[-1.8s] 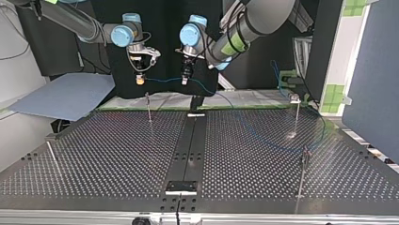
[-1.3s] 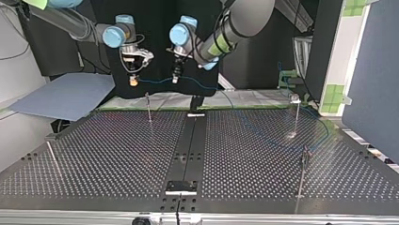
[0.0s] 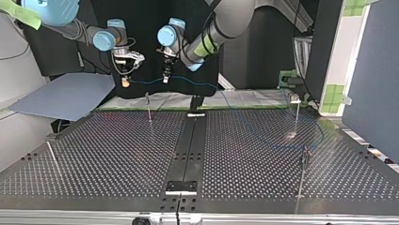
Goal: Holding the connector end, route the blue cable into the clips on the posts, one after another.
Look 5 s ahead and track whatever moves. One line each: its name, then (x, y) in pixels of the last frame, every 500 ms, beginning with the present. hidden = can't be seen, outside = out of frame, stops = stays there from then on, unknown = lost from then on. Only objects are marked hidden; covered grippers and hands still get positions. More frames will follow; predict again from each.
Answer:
robot's left gripper: (165, 80) (163, 82) (159, 83) (157, 89) (156, 88) (157, 90) (157, 92) (154, 92) stops
robot's right gripper: (127, 81) (126, 83) (131, 80) (127, 82) (123, 83) (125, 84) (124, 86) (124, 87) (123, 88) stops

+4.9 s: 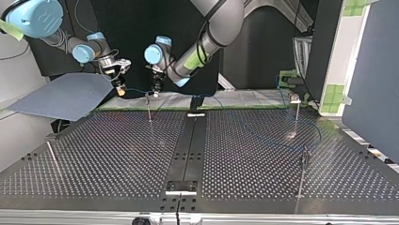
robot's left gripper: (155, 95) (157, 97) (157, 98) (158, 107) (160, 108) (161, 110) (162, 115) (162, 115) (162, 113) (162, 107) (156, 104)
robot's right gripper: (123, 90) (120, 94) (120, 94) (121, 95) (118, 101) (116, 108) (117, 111) stops

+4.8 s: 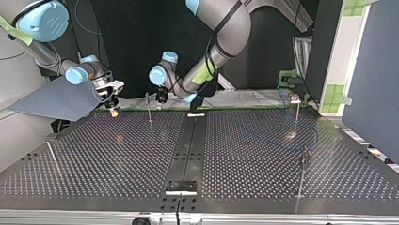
robot's left gripper: (160, 104) (157, 98) (154, 96) (152, 92) (153, 90) (154, 90) (157, 91) (155, 90) (152, 90) stops

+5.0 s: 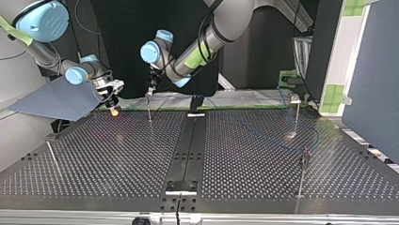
blue cable: (233, 121) (233, 121) (233, 121) (233, 121) (234, 121) (233, 121) (231, 121) (228, 121) (225, 122) stops
robot's left gripper: (151, 90) (146, 93) (146, 93) (161, 89) (172, 83) (178, 82) (187, 72) (199, 60) (209, 49) (213, 44) (213, 44)
robot's right gripper: (117, 110) (117, 110) (117, 110) (117, 110) (119, 110) (117, 111) (114, 108) (108, 106) (99, 111) (95, 122) (95, 122)

